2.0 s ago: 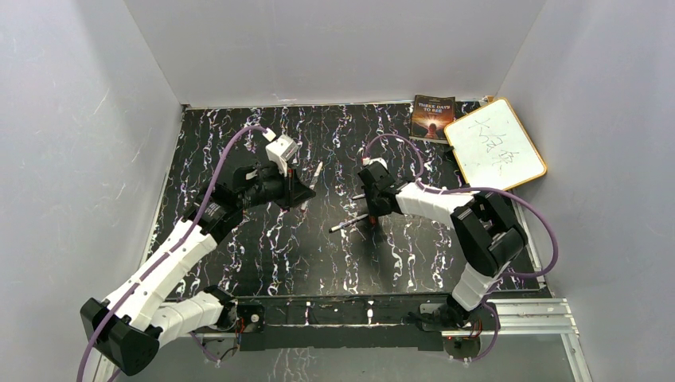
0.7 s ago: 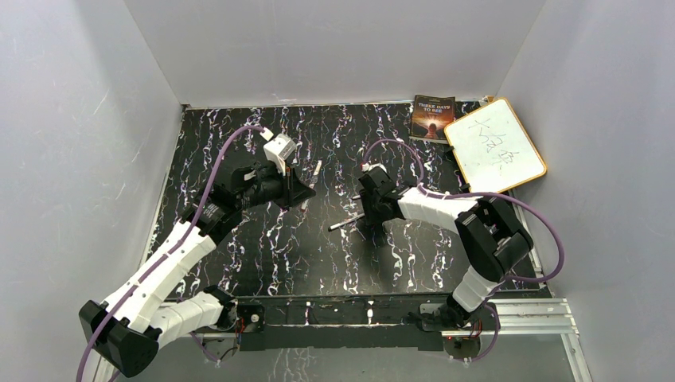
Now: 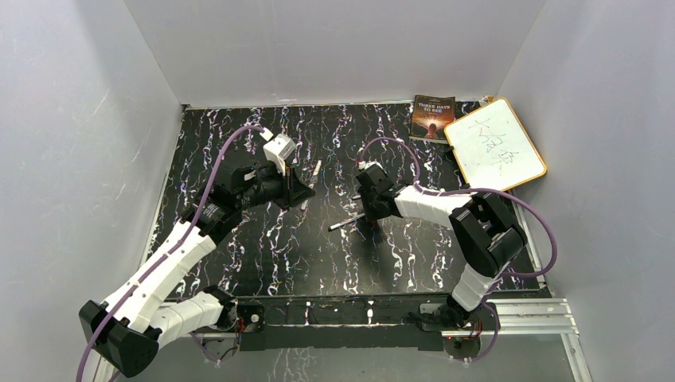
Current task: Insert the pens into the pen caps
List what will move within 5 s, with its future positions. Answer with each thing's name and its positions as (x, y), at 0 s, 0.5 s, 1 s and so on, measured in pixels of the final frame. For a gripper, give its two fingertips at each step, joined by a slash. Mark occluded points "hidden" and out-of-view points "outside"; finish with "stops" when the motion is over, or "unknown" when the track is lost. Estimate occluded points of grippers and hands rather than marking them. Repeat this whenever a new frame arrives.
white pen with red tip: (311, 185) (311, 185) (317, 185) (322, 185) (329, 174) stops
red pen cap: (372, 221) hidden hidden (352, 149) (330, 131) (326, 127) (325, 128) stops
robot's left gripper: (313, 190)/(315, 191) (314, 190)/(315, 191) (321, 190)/(323, 191) (328, 183)/(329, 183) stops
robot's right gripper: (368, 216)/(373, 215) (369, 216)/(371, 216) (366, 189)/(368, 189) (347, 140)/(348, 140) (327, 124)/(329, 123) (325, 123)/(327, 123) (325, 125)/(326, 125) stops

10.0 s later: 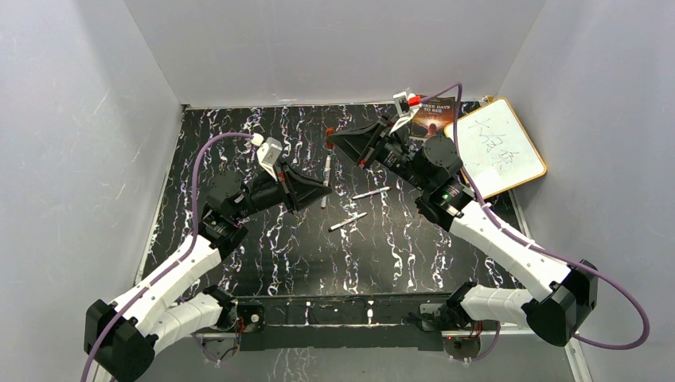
white pen with red tip: (326, 181) (326, 181) (326, 180) (326, 180) (326, 180) (326, 180) (326, 179) (327, 177) (327, 171) (328, 164) (326, 164)
robot's left gripper: (331, 186)/(332, 187) (331, 185)/(332, 186) (331, 185)/(332, 186) (331, 186)/(332, 187) (331, 186)/(332, 187) (331, 186)/(332, 187) (331, 185)/(332, 186) (331, 183)/(332, 184) (333, 181)/(334, 182) (332, 167)/(333, 169) (337, 160)/(338, 162)

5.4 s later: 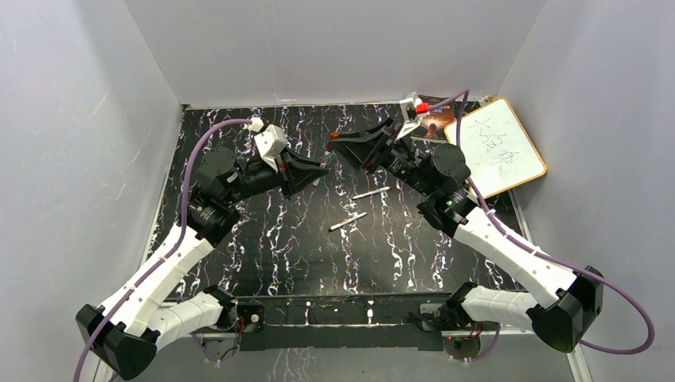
white pen with red tip: (324, 164) (324, 167) (325, 169) (325, 169) (325, 168) (329, 162) (329, 161) (326, 164) (321, 161) (290, 174) (274, 187)
red pen cap: (332, 142) (333, 146) (334, 148) (334, 147) (333, 146) (337, 140) (337, 142) (334, 145) (330, 141) (297, 155) hidden
robot's left gripper: (328, 167)/(329, 169) (329, 172)/(330, 174) (329, 173)/(330, 175) (329, 174)/(330, 176) (326, 168)/(328, 170) (332, 163)/(334, 165) (332, 163)/(333, 164) (328, 166)/(330, 167) (318, 164)/(319, 167) (310, 163)/(312, 164) (274, 185)/(276, 185)
robot's right gripper: (330, 139)/(334, 134) (328, 142)/(334, 136) (326, 144)/(336, 134) (330, 141)/(331, 139) (327, 139)/(329, 138) (332, 137)/(334, 136) (332, 139)/(334, 138) (328, 142)/(330, 141) (320, 159)/(332, 150) (334, 159)/(349, 150) (335, 168)/(351, 160)

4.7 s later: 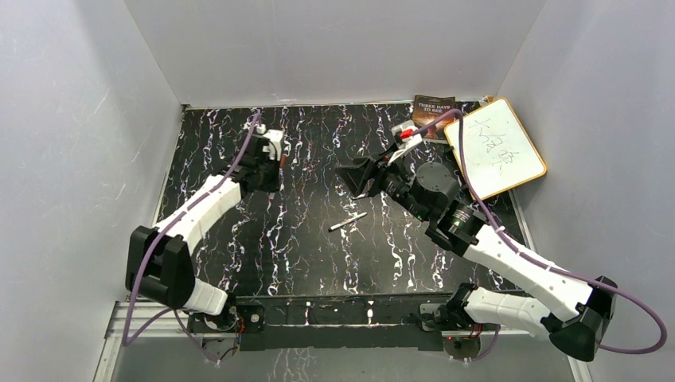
white pen with red tip: (277, 179) (272, 190) stops
red pen cap: (283, 160) hidden hidden (269, 175) stops
white pen with black tip: (348, 222) (348, 222) (348, 222) (348, 222) (348, 222) (348, 222) (348, 222) (349, 222) (352, 218) (354, 204) (358, 194)
robot's left gripper: (277, 185)/(279, 185) (276, 194)/(278, 194) (270, 191)/(282, 191) (279, 160)/(296, 163) (338, 195)/(348, 206) (344, 208)/(352, 218) (342, 221)/(349, 230) (345, 225)/(346, 226) (345, 224)/(346, 225) (350, 205)/(352, 206) (355, 200)/(356, 201)
robot's right gripper: (336, 167)/(352, 159) (335, 174)/(350, 167) (337, 176)/(352, 169) (373, 169)/(374, 169) (377, 167)/(393, 171) (384, 175)/(400, 179) (385, 176)/(400, 181) (388, 177)/(402, 182) (391, 173)/(405, 177) (380, 186)/(394, 190) (368, 187)/(380, 190)

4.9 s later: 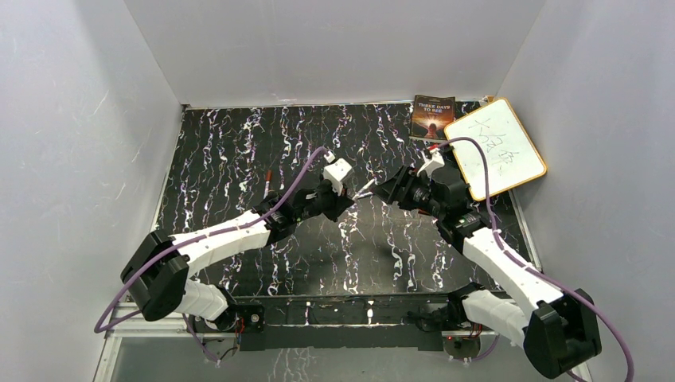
white pen with black tip: (358, 194) (359, 193) (360, 193) (360, 193) (360, 193) (357, 191) (355, 188) (352, 187) (347, 186) (343, 186) (341, 187)
robot's left gripper: (353, 200)/(354, 201) (357, 199)/(359, 200) (358, 200)/(359, 201) (358, 199)/(365, 206) (363, 202)/(364, 203) (360, 200)/(362, 201) (354, 196)/(356, 197) (350, 196)/(352, 197) (343, 195)/(345, 197) stops
robot's right gripper: (373, 188)/(385, 191) (365, 185)/(375, 188) (364, 184)/(365, 184) (363, 183)/(365, 183) (364, 183)/(365, 183) (371, 176)/(381, 177) (415, 188)/(416, 188) (430, 196)/(432, 198) (426, 208)/(430, 211) (422, 210)/(424, 211) (412, 203)/(413, 204)

